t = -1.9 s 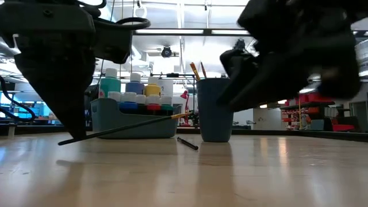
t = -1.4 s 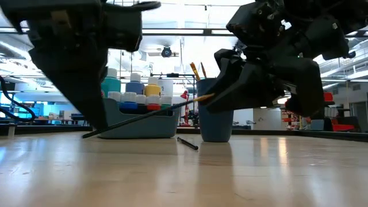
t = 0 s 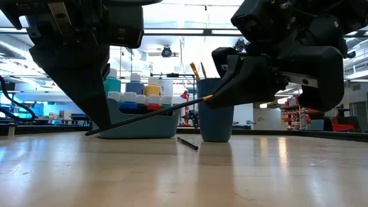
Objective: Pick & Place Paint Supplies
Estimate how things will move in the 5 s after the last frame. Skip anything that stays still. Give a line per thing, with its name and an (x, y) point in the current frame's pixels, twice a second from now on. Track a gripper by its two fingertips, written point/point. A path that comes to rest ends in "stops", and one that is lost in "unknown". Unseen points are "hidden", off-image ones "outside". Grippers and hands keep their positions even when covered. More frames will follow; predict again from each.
long paintbrush with gold ferrule: (152, 114) (210, 93) (239, 10) (246, 53) (235, 68) (224, 83) (220, 94) stops
robot's left gripper: (109, 128)/(109, 128) (126, 120)/(127, 120) (136, 114)/(137, 114) (138, 113)/(140, 113) (141, 111)/(142, 111) (147, 107)/(148, 107) (150, 106)/(151, 105) (171, 91)/(176, 88) (183, 96)/(189, 93) (182, 102)/(188, 98) (179, 104)/(185, 101)
robot's right gripper: (210, 102)/(209, 101) (252, 78)/(252, 78) outside (271, 35)/(270, 34) (260, 52)/(259, 51) (244, 64)/(244, 63) (238, 60)/(232, 55) (247, 35)/(241, 35) (244, 62)/(237, 64) (198, 140)/(196, 137) (190, 136)/(189, 133)

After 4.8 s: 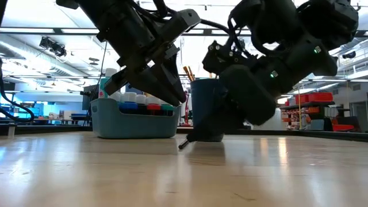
long paintbrush with gold ferrule: (219, 96) (219, 96) (219, 96) (219, 96) (219, 96) (232, 97) (251, 100) stops
black paintbrush with silver ferrule: (185, 144) (185, 144) (185, 144) (185, 144) (188, 144) (193, 143) (189, 142) (181, 138) (209, 110) (237, 83) (240, 78)
blue-grey plastic cup: (210, 110) (210, 110) (210, 110) (210, 110) (210, 110) (224, 110) (246, 110) (250, 110) stops
robot's left gripper: (179, 105)/(185, 101) (180, 104)/(186, 101) (185, 98)/(191, 94) (182, 128)/(186, 127) (188, 135)/(193, 134) (180, 150)/(189, 151) (163, 165)/(165, 166) (149, 154)/(150, 154) (173, 141)/(174, 141) (223, 89)/(224, 89) (224, 86)/(225, 85)
robot's right gripper: (191, 138)/(192, 137) (188, 135)/(187, 131) (235, 73)/(229, 73) (270, 24)/(262, 28) (283, 33)/(273, 37) (285, 35)/(274, 39) (285, 36)/(275, 40) (283, 39)/(272, 42) (287, 57)/(274, 59) (276, 64)/(260, 65) (283, 64)/(266, 65)

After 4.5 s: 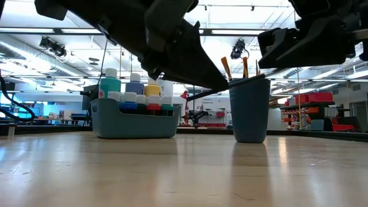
black paintbrush with silver ferrule: (237, 83) (240, 78) (242, 74) (247, 64) (264, 31) (265, 37) (264, 90) (254, 106) stops
robot's left gripper: (223, 89)/(224, 89) (224, 86)/(225, 85) (230, 76)/(231, 76) (230, 76)/(232, 75) (229, 74)/(236, 71) outside outside outside outside (114, 13)/(113, 11) (101, 26)/(99, 24)
robot's right gripper: (276, 64)/(260, 65) (283, 64)/(266, 65) (274, 59)/(269, 59) (272, 59)/(269, 60) (287, 50)/(284, 50) (280, 17)/(279, 17) (274, 56)/(269, 56) (255, 12)/(249, 14) outside (284, 14)/(279, 17) (292, 24)/(288, 27)

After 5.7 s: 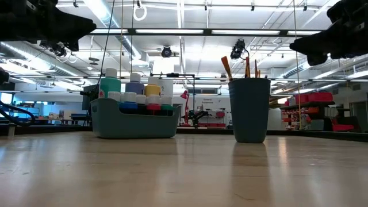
robot's left gripper: (97, 29)/(93, 25) (99, 36)/(95, 32) (101, 52)/(98, 49) (101, 55)/(99, 52) stops
robot's right gripper: (294, 43)/(289, 47) (293, 50)/(288, 53) stops

